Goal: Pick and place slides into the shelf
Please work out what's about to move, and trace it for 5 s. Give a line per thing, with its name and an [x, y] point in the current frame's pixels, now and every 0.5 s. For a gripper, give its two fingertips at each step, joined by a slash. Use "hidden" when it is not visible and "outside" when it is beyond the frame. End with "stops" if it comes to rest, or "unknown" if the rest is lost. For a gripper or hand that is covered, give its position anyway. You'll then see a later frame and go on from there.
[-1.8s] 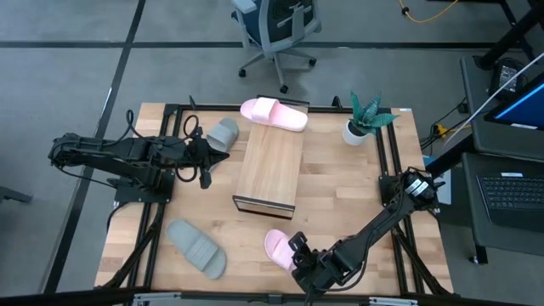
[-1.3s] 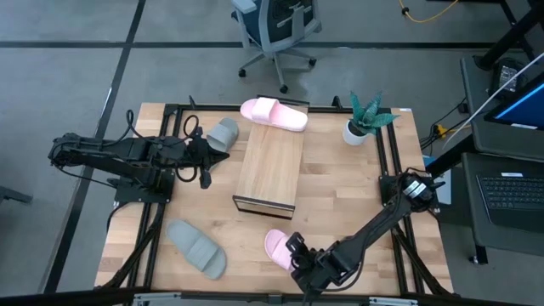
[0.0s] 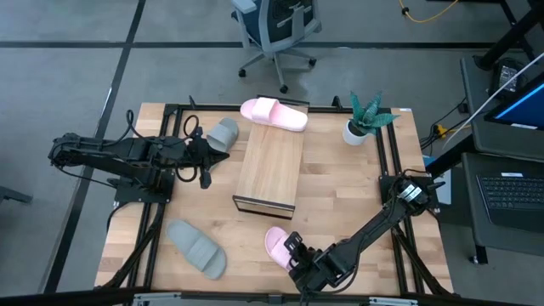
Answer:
pink slide sandal: [291, 257] [287, 265] [280, 270] [276, 264] [276, 231] [280, 192] [283, 158] [281, 137] [277, 134] [276, 136] [270, 139]
robot's right gripper: [291, 254]/[291, 254] [289, 257]/[289, 257] [279, 264]/[279, 264] [279, 252]/[279, 252] [278, 225]/[277, 224] [280, 181]/[280, 181] [279, 142]/[279, 142] [274, 126]/[274, 126] [272, 127]/[272, 127] [272, 125]/[272, 125] [264, 127]/[264, 127]

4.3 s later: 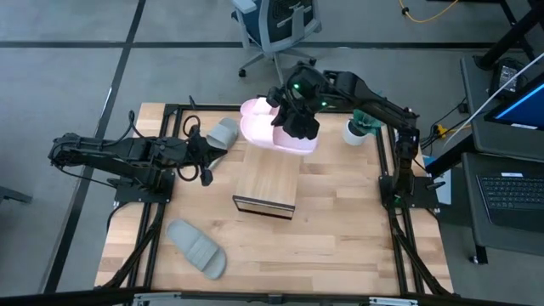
pink slide sandal: [278, 135] [272, 138] [267, 140] [265, 140] [271, 141] [275, 145] [277, 148] [278, 146] [277, 141] [276, 135] [275, 133]
robot's right gripper: [274, 125]/[274, 125] [267, 127]/[266, 127] [261, 129]/[260, 129] [259, 132]/[259, 132] [269, 128]/[269, 128] [271, 134]/[271, 134] [277, 140]/[277, 140] [278, 136]/[278, 136] [274, 132]/[273, 131] [275, 127]/[275, 127] [271, 126]/[271, 126]

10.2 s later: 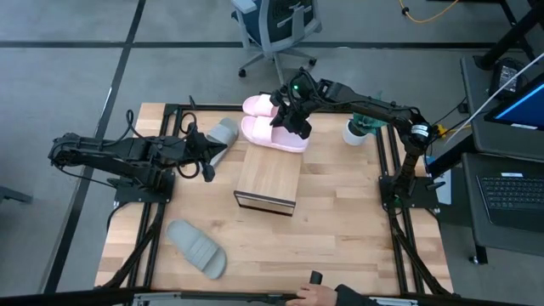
robot's right gripper: [272, 126]/[271, 124] [273, 127]/[271, 125] [274, 128]/[269, 123] [269, 127]/[266, 122] [270, 143]/[270, 142] [278, 153]/[278, 153] [285, 156]/[285, 156] [289, 151]/[289, 151] [287, 147]/[287, 147] [273, 140]/[273, 140] [272, 107]/[272, 107]

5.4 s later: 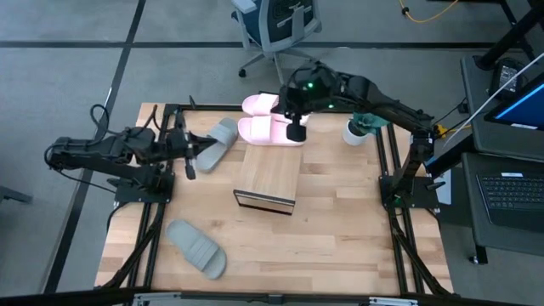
robot's left gripper: [217, 141]/[217, 141] [212, 140]/[212, 140] [217, 132]/[217, 132] [218, 129]/[218, 129] [216, 142]/[216, 142] [202, 167]/[202, 167] [215, 183]/[215, 183] [211, 213]/[211, 213] [210, 245]/[210, 245] [212, 251]/[212, 251] [212, 251]/[212, 251]
robot's right gripper: [272, 112]/[272, 112] [270, 125]/[270, 125] [289, 127]/[289, 126] [305, 122]/[305, 122] [309, 117]/[310, 116] [309, 119]/[309, 118] [310, 130]/[310, 130] [314, 139]/[314, 139] [313, 146]/[313, 146] [313, 152]/[313, 152] [313, 153]/[313, 153]

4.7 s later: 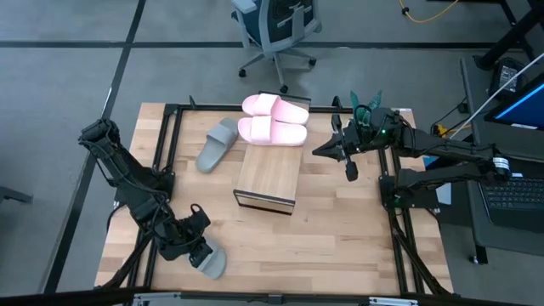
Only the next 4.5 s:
gray slide sandal: [196, 248] [196, 248] [196, 248] [196, 248] [196, 248] [196, 248] [197, 249] [204, 258] stops
robot's left gripper: [212, 251]/[212, 251] [212, 251]/[212, 251] [210, 247]/[214, 253] [208, 244]/[212, 251] [199, 241]/[205, 247] [194, 244]/[201, 250] [195, 245]/[202, 251] [202, 258]/[208, 264] [201, 257]/[208, 263] [204, 262]/[210, 268]

